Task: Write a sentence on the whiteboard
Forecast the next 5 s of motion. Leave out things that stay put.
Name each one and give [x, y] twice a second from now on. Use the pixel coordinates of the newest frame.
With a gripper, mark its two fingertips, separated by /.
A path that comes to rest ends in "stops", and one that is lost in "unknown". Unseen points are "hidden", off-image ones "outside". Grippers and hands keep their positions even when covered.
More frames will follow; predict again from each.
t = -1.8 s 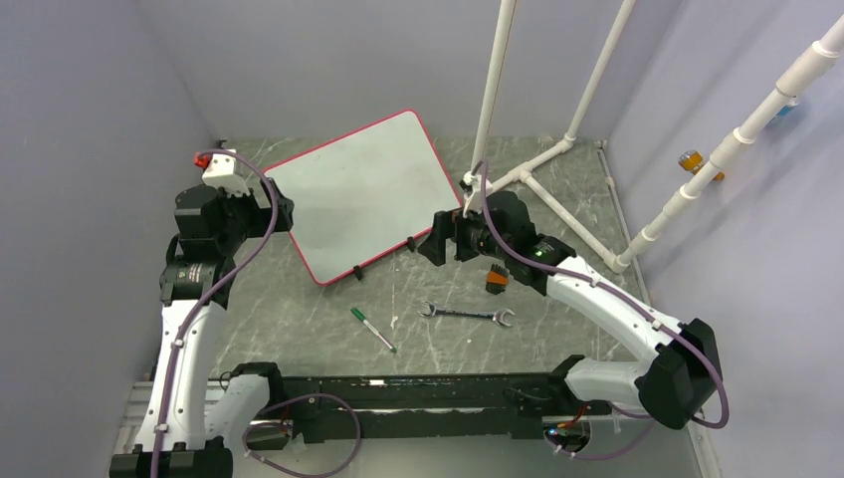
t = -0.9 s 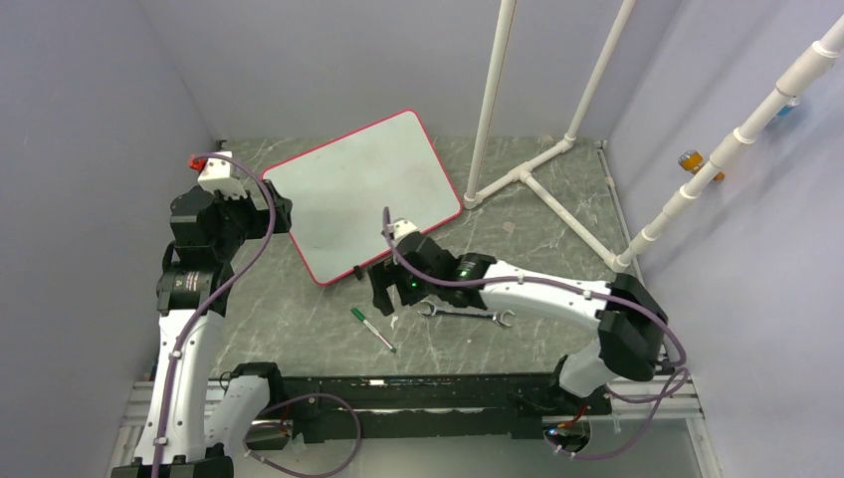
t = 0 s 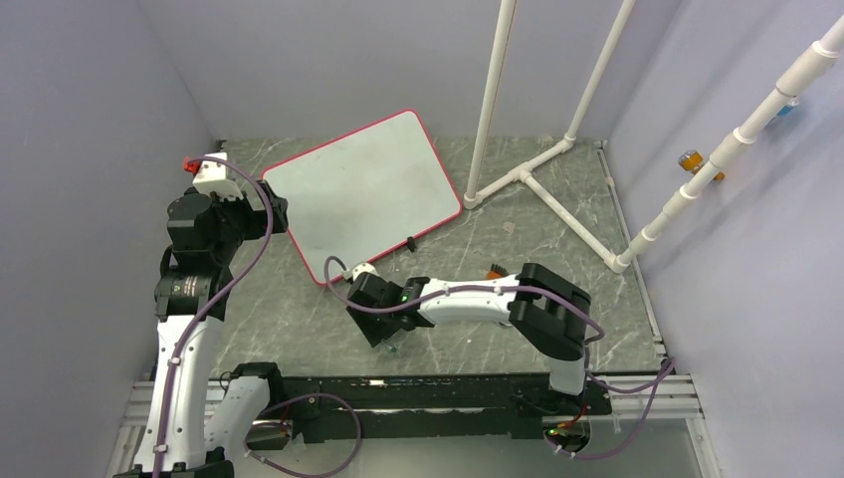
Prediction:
white marker: [376, 331] [379, 329] [383, 318] [392, 279] [392, 263] [392, 262] [389, 260] [394, 256] [400, 251] [404, 233] [405, 203]
green marker cap: hidden hidden hidden [377, 264] [377, 247] [377, 246] [375, 246] [375, 243] [375, 240] [375, 227] [374, 202]
robot's left gripper: [240, 204]/[283, 199] [240, 204]/[283, 199] [271, 195]/[308, 202] [328, 203]/[343, 216] [359, 223]/[364, 234] [371, 234]/[374, 243] [375, 239]/[377, 245] [376, 241]/[378, 245] [378, 243]/[379, 245] [378, 228]/[379, 231] [379, 204]/[380, 207]
robot's right gripper: [369, 338]/[385, 325] [375, 331]/[376, 330] [379, 321]/[380, 320] [397, 287]/[397, 286] [398, 268]/[399, 267] [396, 265]/[397, 264] [391, 262]/[392, 262] [391, 263]/[391, 262] [389, 260]/[390, 259] [401, 233]/[423, 216] [415, 205]/[424, 192]

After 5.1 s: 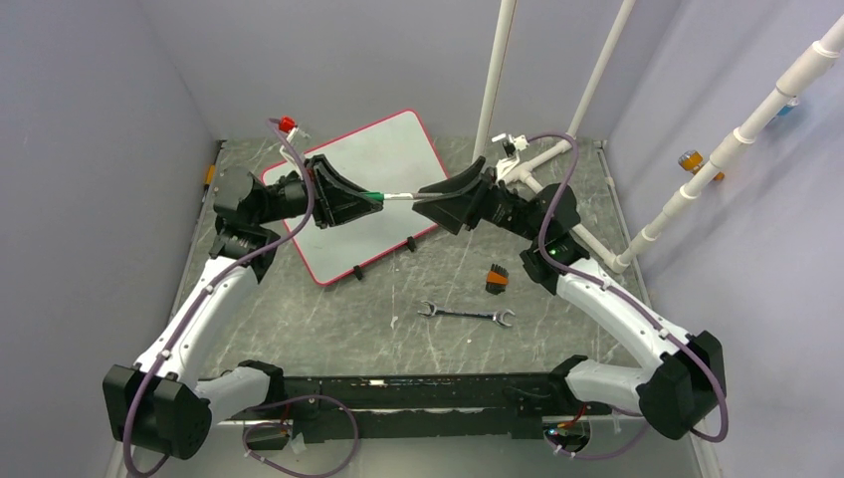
robot's right gripper: [414, 204]/[419, 190] [407, 195]/[408, 185] [402, 193]/[402, 189] [400, 194]/[400, 191] [399, 207]/[400, 196] [407, 203]/[406, 192] [407, 201]/[407, 193] [404, 198]/[405, 190] [401, 201]/[401, 196] stops

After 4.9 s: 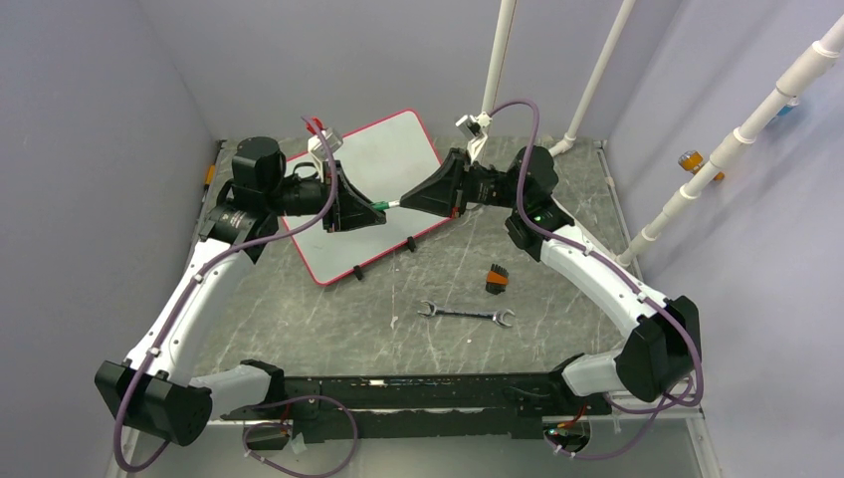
white marker: [407, 202] [407, 203] [407, 206] [408, 207] [409, 210] [411, 217] [422, 219] [442, 211] [466, 211] [479, 214] [481, 215]
green marker cap: [380, 206] [380, 207] [380, 209] [380, 210] [381, 213] [384, 219] [388, 224] hidden hidden hidden [405, 338]
robot's left gripper: [383, 214]/[384, 217] [384, 216]/[384, 219] [383, 217]/[384, 220] [381, 211]/[385, 221] [384, 213]/[385, 220] [385, 219]/[385, 220] [384, 221]/[384, 222] [383, 234]/[384, 234] [388, 300]/[389, 300] [395, 307]/[399, 309] [385, 299]/[404, 309]
robot's right gripper: [400, 202]/[400, 200] [400, 204]/[400, 202] [399, 208]/[399, 206] [398, 210]/[398, 208] [401, 212]/[401, 210] [402, 217]/[402, 214] [429, 219]/[429, 217] [443, 213]/[444, 211] [464, 209]/[467, 208] [476, 214]/[478, 214] [477, 214]/[480, 213]

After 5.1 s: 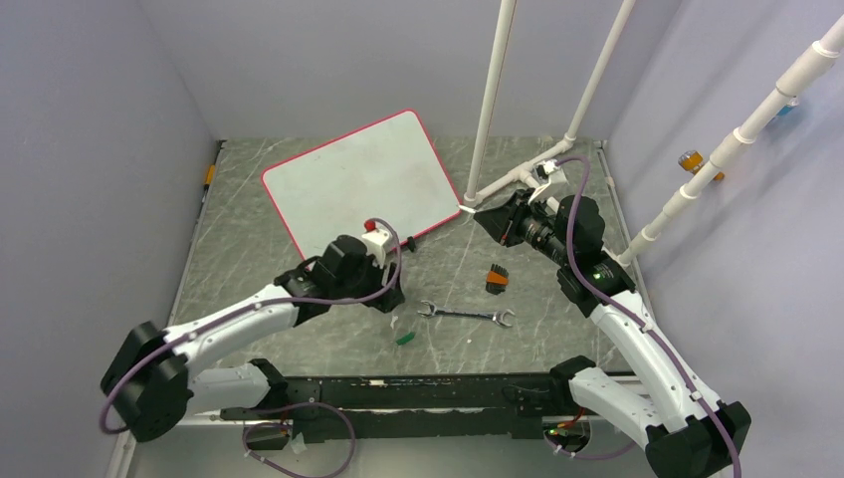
white marker: [481, 215] [481, 215] [477, 214] [473, 216] [469, 219] [467, 220] [465, 222] [462, 225] [459, 227] stops
red-framed whiteboard: [364, 195] [364, 195] [364, 195] [364, 195] [364, 195] [364, 195] [364, 195] [364, 195] [364, 195] [369, 202] [378, 218]
robot's left gripper: [382, 285]/[404, 297] [324, 214]/[358, 226] [274, 176]/[304, 172] [293, 146]/[311, 143] [301, 157]/[318, 155] [305, 153]/[321, 153] [299, 125]/[317, 126] [326, 144]/[336, 141] [342, 140]/[345, 139] [345, 147]/[346, 147] [362, 163]/[363, 163]
robot's right gripper: [477, 214]/[480, 213] [476, 213]/[479, 213] [473, 212]/[476, 211] [468, 215]/[470, 215] [462, 219]/[465, 219] [461, 219]/[463, 219] [458, 221]/[460, 220] [454, 224]/[456, 224] [452, 226]/[455, 225] stops

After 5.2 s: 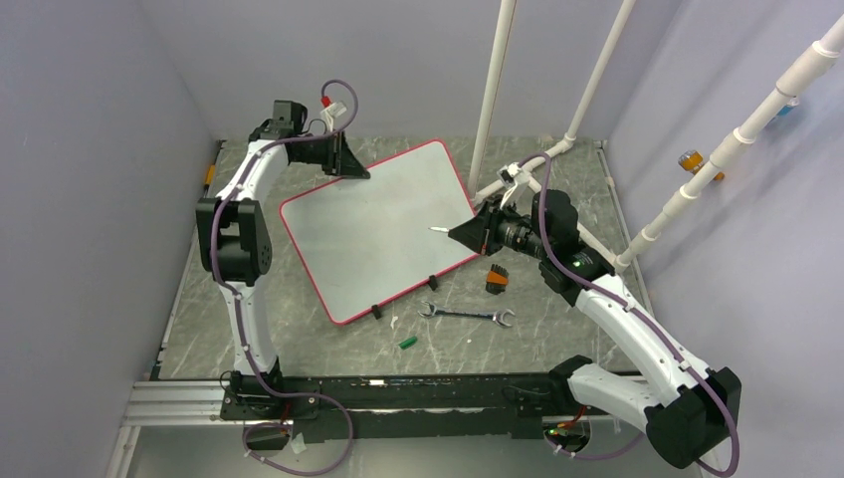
white marker: [456, 231] [455, 234] [452, 237] [447, 237] [446, 236] [437, 242] [423, 245] [415, 242] [409, 239] [387, 249] [370, 247]
robot's right gripper: [451, 232]/[453, 231] [450, 234]/[453, 233] [444, 239]/[446, 238] [440, 237]/[443, 236] [440, 236]/[442, 235] [431, 245]/[433, 243] [417, 243]/[420, 240] [406, 243]/[409, 240] [402, 237]/[405, 235] [383, 251]/[385, 248] [351, 247]/[353, 244]

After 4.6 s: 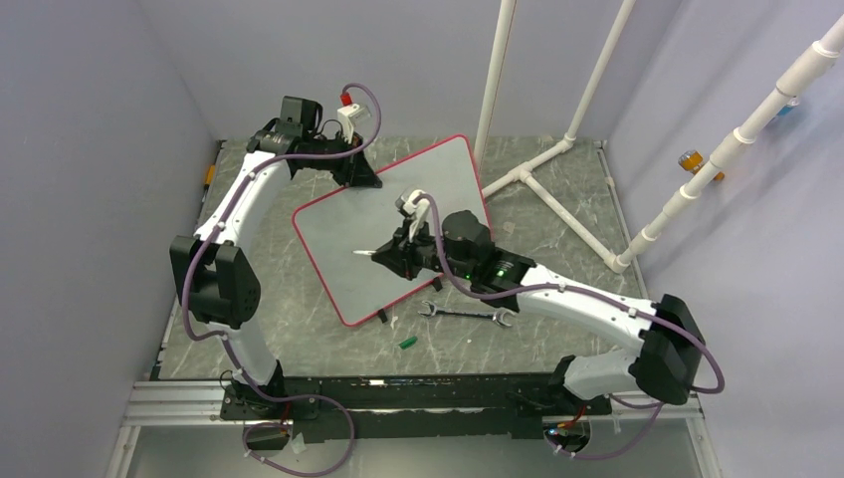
white marker: [380, 254] [366, 245] [352, 236] [342, 232] [346, 239] [350, 246] [354, 250] [359, 241] [354, 232] [352, 231] [356, 242]
robot's right gripper: [372, 256]/[375, 253] [346, 244]/[348, 241] [340, 233]/[343, 230] [335, 229]/[338, 226] [333, 232]/[336, 229] [339, 250]/[342, 248] [348, 249]/[351, 246] [353, 240]/[355, 237] [347, 228]/[350, 225] [347, 230]/[350, 227] [350, 243]/[353, 240]

